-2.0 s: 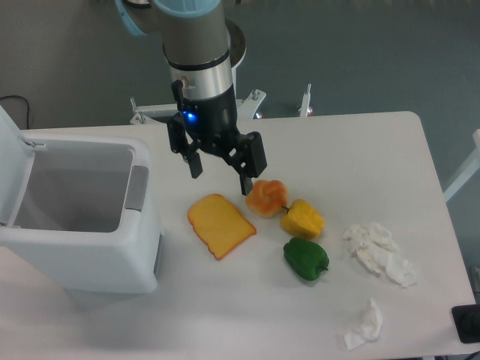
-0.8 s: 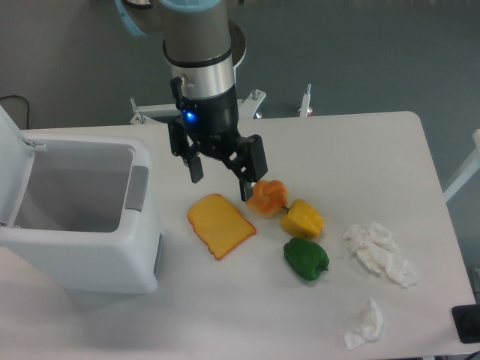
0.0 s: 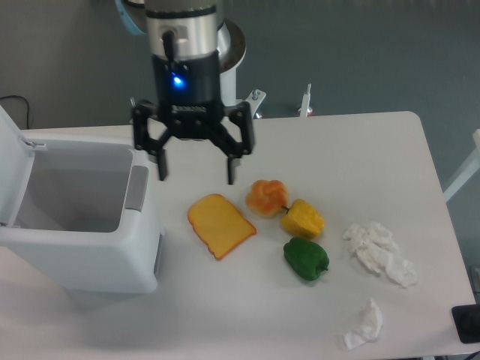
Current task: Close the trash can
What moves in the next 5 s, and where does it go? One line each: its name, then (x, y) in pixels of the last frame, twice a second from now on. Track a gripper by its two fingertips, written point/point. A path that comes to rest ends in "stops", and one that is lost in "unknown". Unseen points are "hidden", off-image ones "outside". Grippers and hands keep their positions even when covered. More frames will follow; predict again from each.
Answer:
white trash can lid: (6, 164) (6, 164) (6, 164) (6, 164) (6, 164) (6, 164) (6, 164) (6, 164) (6, 164) (12, 164) (21, 166)
gripper: (236, 180)/(173, 179) (122, 163)/(48, 143) outside outside outside outside outside outside outside outside outside

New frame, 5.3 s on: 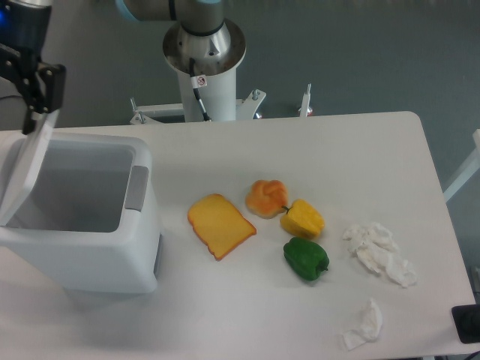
white trash can lid: (25, 166) (37, 171) (48, 176) (56, 179) (59, 182) (61, 183) (62, 184) stops
gripper: (25, 131)/outside (60, 148)/outside (79, 160)/(19, 139) (95, 169)/(36, 150) (106, 173)/(48, 155) (109, 177)/(51, 161) (112, 184)/(55, 167) (116, 186)/(60, 170) (118, 190)/(61, 174) stops

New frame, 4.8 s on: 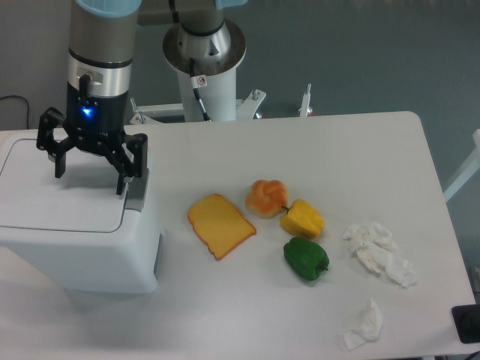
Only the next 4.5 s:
gripper: (119, 191)/(62, 175) (119, 191)/(63, 175) (119, 191)/(63, 176) (120, 191)/(64, 176) (122, 191)/(66, 177) (123, 188)/(66, 173) (180, 186)/(122, 177) (258, 186)/(204, 173) (324, 175)/(280, 158) (353, 141)/(317, 116)

